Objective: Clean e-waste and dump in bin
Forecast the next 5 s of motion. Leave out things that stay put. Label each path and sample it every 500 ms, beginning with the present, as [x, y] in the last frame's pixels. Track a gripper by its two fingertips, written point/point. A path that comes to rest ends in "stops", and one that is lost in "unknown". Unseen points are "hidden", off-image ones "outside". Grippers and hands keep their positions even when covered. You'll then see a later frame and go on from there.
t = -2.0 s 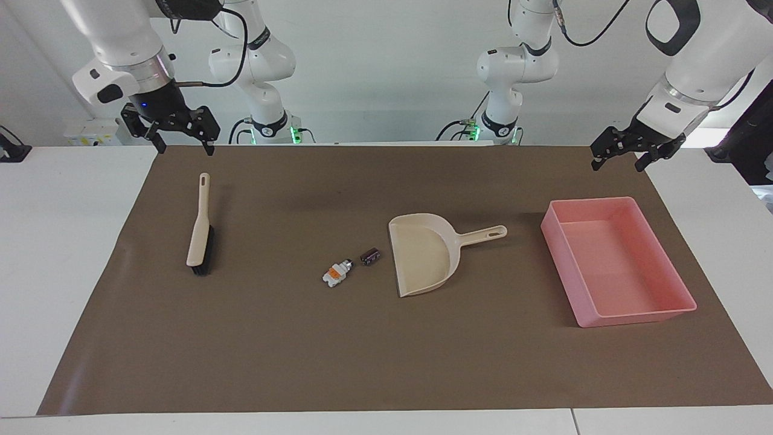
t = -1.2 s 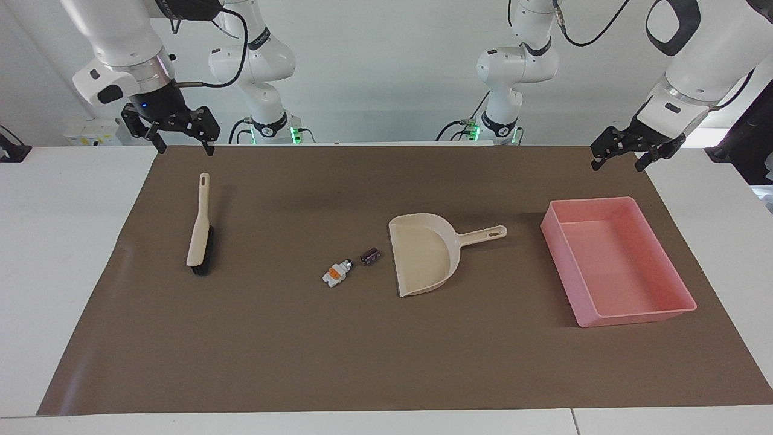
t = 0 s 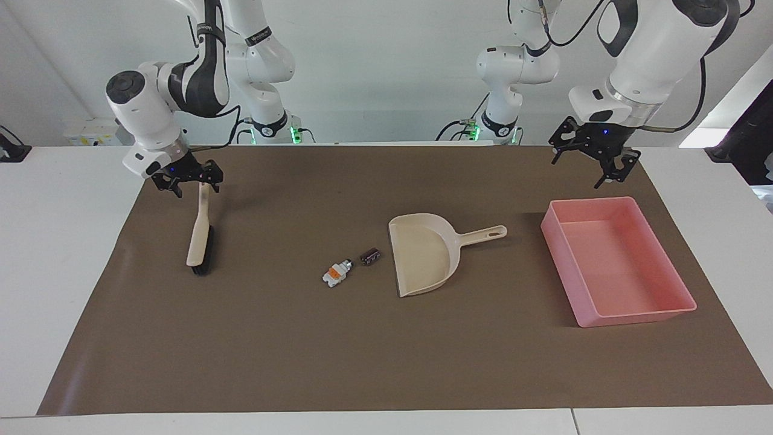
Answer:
beige hand brush with black bristles: [201, 230] [201, 230] [201, 230] [203, 230] [237, 235] [269, 237] [289, 243] [307, 256] [310, 256] [326, 252] [364, 232]
white, orange and green electronic switch: [337, 273] [337, 273] [337, 273] [337, 273] [337, 273] [337, 273] [337, 273] [337, 273] [338, 273] [348, 264] [378, 241]
dark cylindrical capacitor: [371, 256] [371, 256] [371, 256] [371, 256] [371, 256] [371, 256] [371, 256] [371, 256] [371, 256] [371, 256] [392, 247]
robot's left gripper: [558, 163]/[597, 184] [504, 189]/[530, 217] [473, 218]/[490, 246] [462, 220]/[477, 247] [460, 223]/[476, 249] [457, 227]/[472, 252] [461, 237]/[467, 246] [465, 235]/[471, 244] [471, 222]/[475, 232] [467, 223]/[471, 233] [463, 224]/[467, 234]
robot's right gripper: [181, 195]/[216, 190] [191, 199]/[223, 195] [196, 200]/[220, 197] [203, 201]/[211, 200] [226, 202]/[235, 202] [268, 203]/[277, 202] [277, 211]/[286, 210] [291, 223]/[300, 222] [292, 224]/[301, 222] [303, 222]/[312, 220] [346, 203]/[353, 201]

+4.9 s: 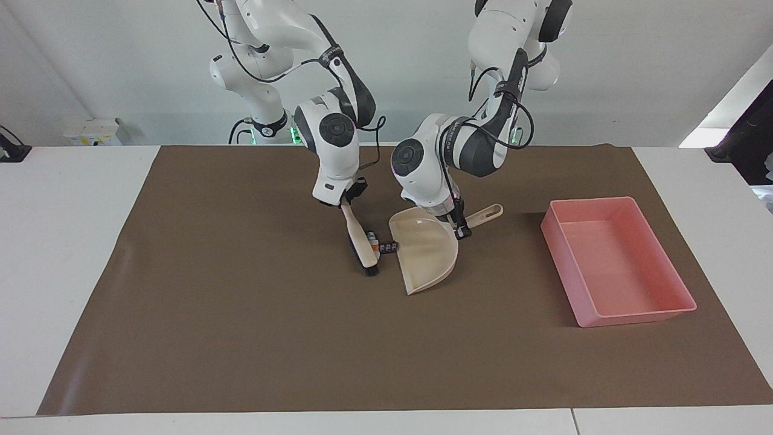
beige hand brush with black bristles: [359, 234] [395, 219] [400, 215] [374, 211] [297, 223] [224, 234] [198, 237] stops
beige dustpan: [430, 244] [428, 245] [423, 247] [431, 245] [462, 238] [526, 232] [615, 221] [654, 214] [664, 225] [654, 233] [657, 225]
white, orange and green electronic switch: [372, 243] [411, 229] [418, 228] [425, 229] [455, 222] [516, 216] [598, 206] [637, 200] [651, 209] [639, 216] [589, 233]
dark cylindrical capacitor: [388, 247] [418, 250] [424, 253] [432, 252] [465, 247] [533, 239] [623, 223] [664, 213] [674, 230] [610, 273] [599, 304]
robot's left gripper: [463, 223]/[467, 234] [461, 226]/[465, 236] [458, 235]/[460, 245] [459, 238]/[461, 249] [498, 232]/[501, 243] [570, 223]/[576, 234] [660, 204]/[670, 214] [700, 193]/[710, 204] [715, 203]/[724, 214] [704, 214]/[709, 226] [712, 197]/[717, 210]
robot's right gripper: [340, 207]/[348, 204] [380, 187]/[387, 184] [383, 187]/[391, 183] [371, 172]/[379, 169] [301, 182]/[310, 181] [218, 196]/[228, 195] [200, 199]/[209, 199] [199, 201]/[207, 201] [196, 201]/[209, 201] [176, 202]/[213, 201] [156, 166]/[197, 172]

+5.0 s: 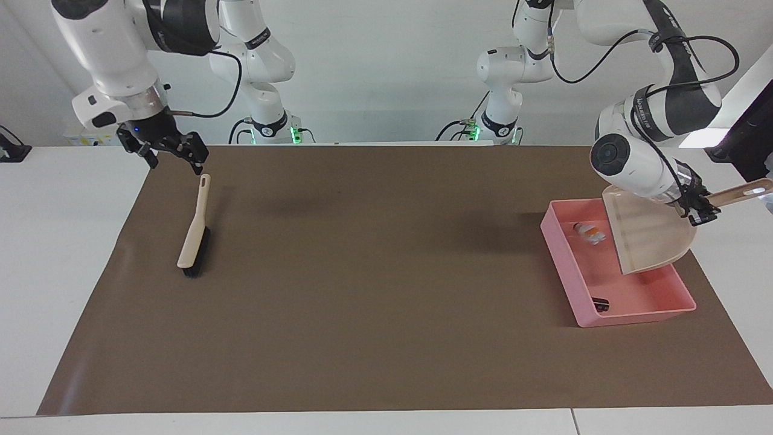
beige dustpan: [657, 225] [664, 217] [589, 218] [494, 226] [431, 237] [409, 244] stops
robot's left gripper: [712, 197]/[717, 210] [727, 181]/[734, 194] [637, 198]/[641, 210] [533, 214]/[536, 225] [468, 224]/[470, 234] [444, 233]/[445, 243] [440, 235]/[441, 246] [435, 218]/[442, 246] [477, 210]/[504, 230] [526, 209]/[564, 213] [591, 189]/[631, 188]
robot's right gripper: [156, 166]/[197, 172] [141, 142]/[184, 150] [150, 148]/[193, 155] stops

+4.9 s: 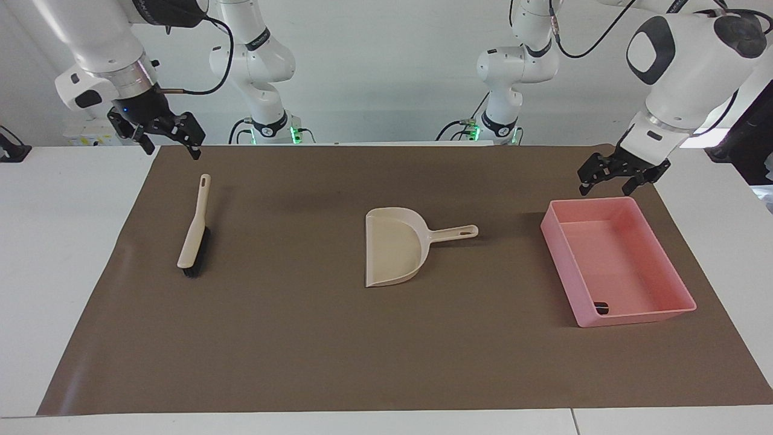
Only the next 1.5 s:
robot's left gripper: [585, 192]/[625, 191] [608, 163]/[648, 161] [614, 152]/[654, 152] [612, 154]/[652, 155]

